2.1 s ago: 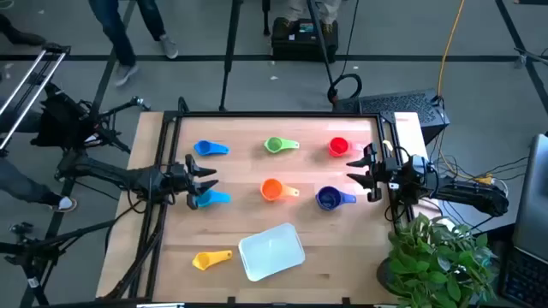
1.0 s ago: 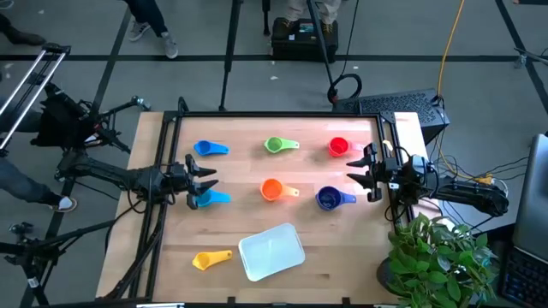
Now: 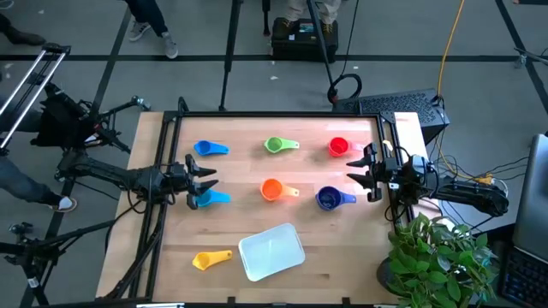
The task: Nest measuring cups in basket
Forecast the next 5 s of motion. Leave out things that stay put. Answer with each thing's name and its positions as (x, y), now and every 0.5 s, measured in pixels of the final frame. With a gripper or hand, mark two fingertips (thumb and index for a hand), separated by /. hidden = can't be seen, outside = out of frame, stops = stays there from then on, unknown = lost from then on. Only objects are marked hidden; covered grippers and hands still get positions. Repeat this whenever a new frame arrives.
robot's right gripper: (346, 175)/(345, 166) (346, 175)/(345, 166) (346, 175)/(345, 166) (346, 175)/(345, 166) (346, 175)/(345, 166) (346, 175)/(345, 166) (346, 175)/(345, 166) (346, 175)/(345, 166) (346, 175)/(345, 166) (348, 165)/(348, 157) (358, 148)/(360, 141)

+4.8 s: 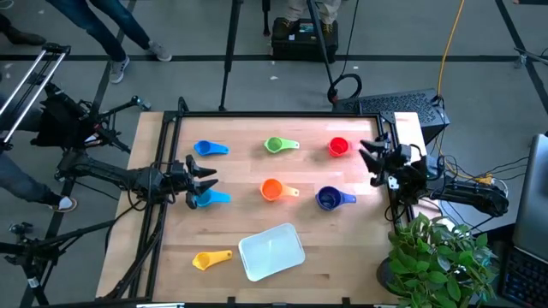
orange measuring cup: (277, 190) (277, 190) (277, 190) (277, 190) (277, 190) (277, 190) (277, 190) (279, 187) (294, 187) (319, 190) (333, 192)
human hand: outside outside outside (1, 106)/(5, 117) (2, 93)/(7, 109) (5, 82)/(13, 101) (8, 75)/(16, 95) (10, 70)/(19, 91) (13, 66)/(22, 88) (15, 63)/(24, 84) (17, 60)/(26, 81)
robot's right gripper: (357, 150)/(358, 143) (353, 148)/(355, 141) (323, 152)/(325, 144) (300, 170)/(300, 162) (293, 192)/(292, 180) (286, 196)/(287, 182) (287, 193)/(287, 185) (287, 192)/(287, 185) (314, 187)/(314, 180) (342, 194)/(342, 187) (349, 198)/(349, 192)

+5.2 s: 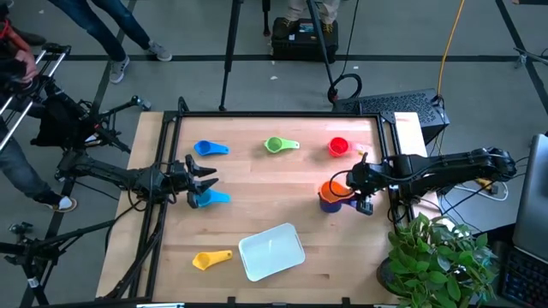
human hand: (18, 58)/(27, 80) (20, 55)/(29, 77) (21, 51)/(31, 74) (23, 49)/(33, 72) (23, 48)/(33, 71) (24, 48)/(33, 70) (24, 48)/(32, 71) (21, 51)/(30, 74) (16, 56)/(24, 79) (13, 56)/(21, 79) (10, 56)/(19, 78)
robot's right gripper: (349, 198)/(350, 192) (348, 201)/(349, 195) (341, 200)/(343, 188) (339, 164)/(344, 153) (339, 157)/(342, 147) (340, 151)/(342, 145) (341, 147)/(341, 147) (341, 151)/(341, 151) (339, 154)/(339, 154) (332, 160)/(332, 160) (337, 154)/(340, 146)

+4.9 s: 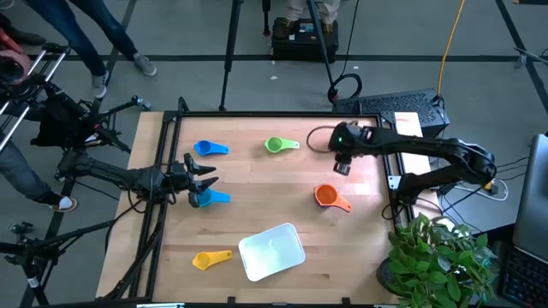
red measuring cup: hidden (345, 145) (347, 150) (347, 168) (342, 186) (338, 197) (334, 196) stops
human hand: (10, 56)/(19, 79) (11, 56)/(20, 77) (12, 58)/(21, 81) (10, 64)/(22, 86) (5, 74)/(15, 97) (1, 83)/(9, 104) (0, 95)/(4, 111) (0, 105)/(2, 116) outside outside outside
robot's left gripper: (217, 169)/(218, 178) (217, 169)/(218, 178) (217, 169)/(218, 178) (217, 169)/(218, 178) (217, 169)/(218, 177) (217, 169)/(218, 177) (217, 169)/(218, 177) (217, 169)/(218, 177) (210, 174)/(213, 183) (201, 193)/(204, 202) (207, 197)/(209, 205)
robot's right gripper: (335, 154)/(338, 146) (339, 151)/(342, 144) (342, 149)/(342, 149) (338, 167)/(338, 167) (335, 196)/(335, 196) (329, 202)/(328, 201) (330, 203)/(330, 199) (332, 200)/(332, 193) (322, 187)/(323, 177) (318, 180)/(318, 170) (317, 179)/(317, 170)

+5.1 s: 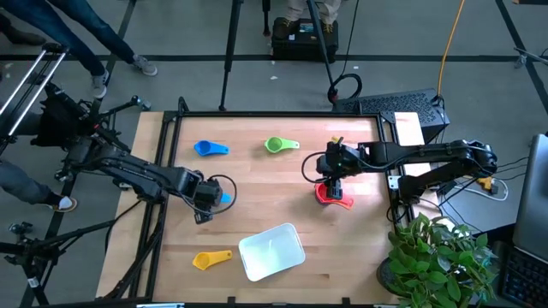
light blue measuring cup: (211, 198) (211, 191) (232, 174) (254, 159) (271, 158) (275, 162) (276, 161) (286, 163) (308, 168) (325, 175) (334, 185)
robot's left gripper: (206, 197)/(208, 205) (207, 197)/(208, 199) (225, 179)/(225, 180) (255, 164)/(255, 164) (267, 165)/(267, 166) (270, 169)/(270, 169) (270, 169)/(270, 169) (267, 166)/(270, 172) (260, 154)/(263, 161) (263, 161)/(265, 168) (263, 162)/(266, 169)
robot's right gripper: (317, 179)/(317, 170) (316, 179)/(316, 170) (306, 169)/(307, 160) (294, 164)/(296, 148) (284, 166)/(287, 150) (281, 167)/(283, 153) (281, 166)/(282, 159) (284, 165)/(285, 159) (314, 168)/(315, 162) (339, 185)/(341, 180) (344, 192)/(347, 187)

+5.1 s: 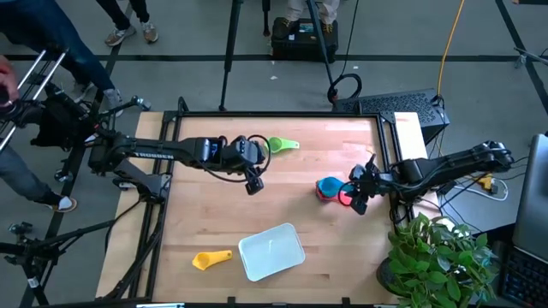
orange measuring cup: (332, 193) (325, 190) (323, 184) stops
purple measuring cup: (331, 194) (324, 191) (322, 185) stops
red measuring cup: (333, 192) (326, 190) (323, 184) stops
light blue measuring cup: (336, 187) (328, 184) (325, 178) stops
green measuring cup: (280, 145) (280, 145) (280, 145) (280, 145) (280, 145) (280, 145) (280, 142) (279, 139) (277, 138) hidden (269, 147)
human hand: (2, 86)/(9, 104) (6, 76)/(16, 95) (8, 69)/(20, 90) (10, 66)/(21, 87) (11, 62)/(23, 83) (13, 59)/(25, 81) (15, 57)/(27, 78) stops
robot's left gripper: (263, 162)/(266, 169) (264, 162)/(267, 168) (264, 161)/(267, 168) (266, 145)/(268, 152) (269, 139)/(269, 147) (266, 139)/(265, 150) (270, 142)/(268, 150) (272, 144)/(270, 151) (274, 144)/(274, 147) (272, 146)/(272, 147) (270, 172)/(270, 173)
robot's right gripper: (346, 194)/(348, 189) (338, 193)/(340, 188) (331, 192)/(334, 184) (318, 164)/(322, 156) (318, 156)/(321, 148) (317, 155)/(320, 147) (317, 154)/(320, 147) (317, 154)/(320, 147) (317, 154)/(320, 147) (317, 155)/(320, 147) (317, 159)/(318, 149)

